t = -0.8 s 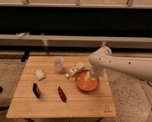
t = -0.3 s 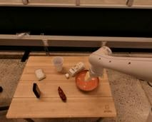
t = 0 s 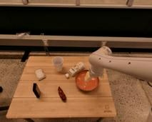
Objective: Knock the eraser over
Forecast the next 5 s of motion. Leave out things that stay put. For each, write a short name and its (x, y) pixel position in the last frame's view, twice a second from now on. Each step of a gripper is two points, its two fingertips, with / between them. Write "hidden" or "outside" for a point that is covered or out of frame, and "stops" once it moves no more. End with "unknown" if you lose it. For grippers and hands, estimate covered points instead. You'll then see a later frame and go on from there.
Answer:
robot's right gripper: (85, 80)/(101, 77) (85, 80)/(101, 77) (85, 80)/(101, 77) (86, 80)/(101, 77) (79, 87)/(95, 81) (66, 91)/(81, 81) (55, 94)/(69, 82) (47, 95)/(61, 81) (40, 92)/(53, 79) (38, 89)/(51, 76) (38, 89)/(51, 76)

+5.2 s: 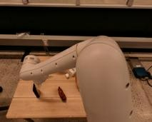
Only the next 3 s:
black eraser with orange label: (37, 90) (37, 90) (37, 90) (35, 91) (33, 91) (31, 92) (29, 94)
robot's right gripper: (38, 89)/(51, 76) (38, 89)/(51, 76) (38, 89)/(51, 76) (39, 89)/(51, 75) (37, 90)/(48, 76) (35, 90)/(47, 76) (33, 90)/(46, 77)

